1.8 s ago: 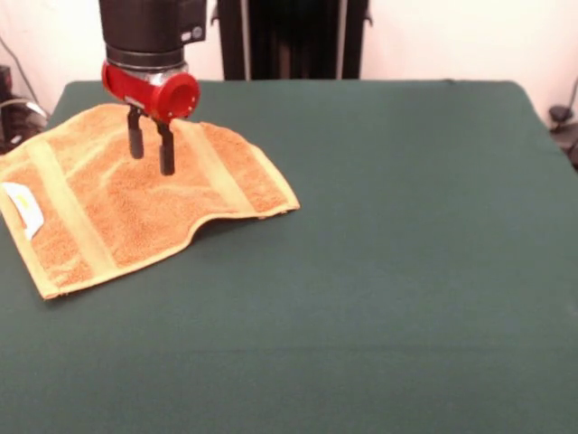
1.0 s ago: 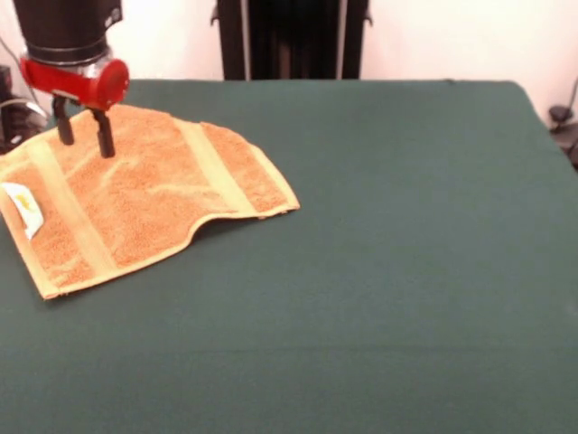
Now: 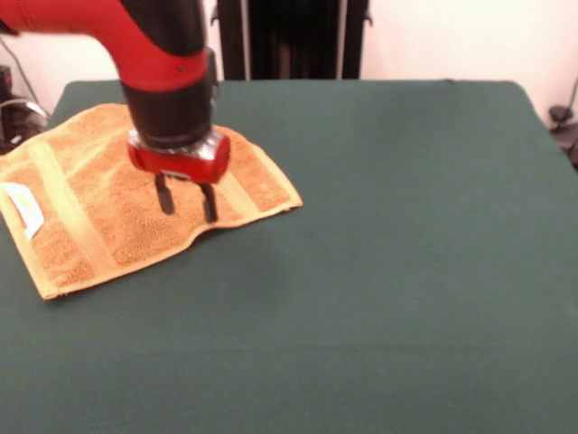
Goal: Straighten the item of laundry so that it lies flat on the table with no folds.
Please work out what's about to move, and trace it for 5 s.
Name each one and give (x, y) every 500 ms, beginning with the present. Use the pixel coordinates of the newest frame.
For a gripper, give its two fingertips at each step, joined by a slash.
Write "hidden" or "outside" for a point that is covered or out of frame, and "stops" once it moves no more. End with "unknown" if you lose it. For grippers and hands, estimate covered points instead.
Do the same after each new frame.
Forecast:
orange towel: (135, 192) (135, 192) (135, 193) (134, 193) (133, 194) (133, 195) (133, 196) (133, 197) (134, 200) (137, 210) (144, 232)
gripper: (223, 226)/(192, 220) (221, 233)/(191, 225) (220, 234)/(191, 224) (208, 234)/(191, 227) (196, 231)/(196, 231) (196, 233)/(196, 233) (196, 234)/(196, 234) (196, 234)/(196, 234) (197, 237)/(196, 237) (196, 257)/(195, 257) (199, 279)/(198, 279)

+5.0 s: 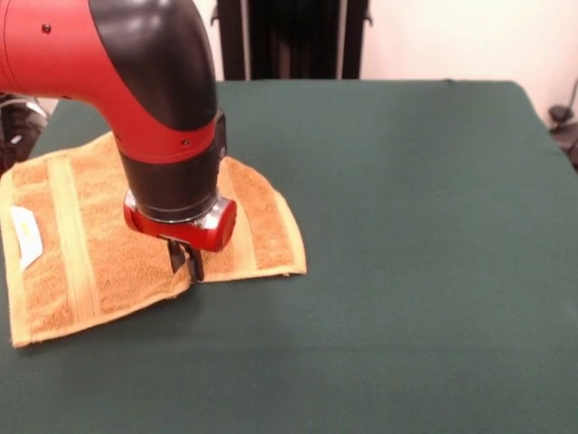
orange towel: (144, 232) (151, 249) (163, 263) (195, 286) (213, 296) (215, 297) (222, 293) (227, 288) (228, 281) (227, 281) (222, 282)
gripper: (198, 276)/(197, 275) (207, 293)/(207, 293) (235, 298)/(235, 297) (310, 300)/(310, 300) (354, 302)/(309, 296) (283, 352)/(240, 345) (263, 288)/(229, 277) (297, 231)/(276, 213) (284, 227)/(267, 209) (283, 228)/(266, 209) (277, 227)/(260, 208)

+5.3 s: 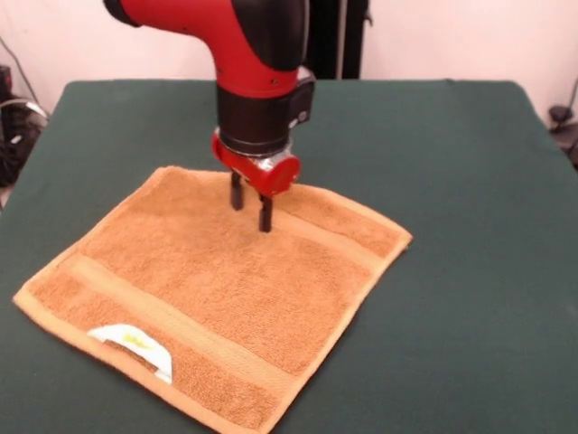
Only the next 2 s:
orange towel: (216, 284) (185, 291) stops
gripper: (264, 226)/(244, 209) (216, 232)/(191, 220) (214, 232)/(187, 223) (219, 230)/(190, 221) (232, 211)/(199, 201)

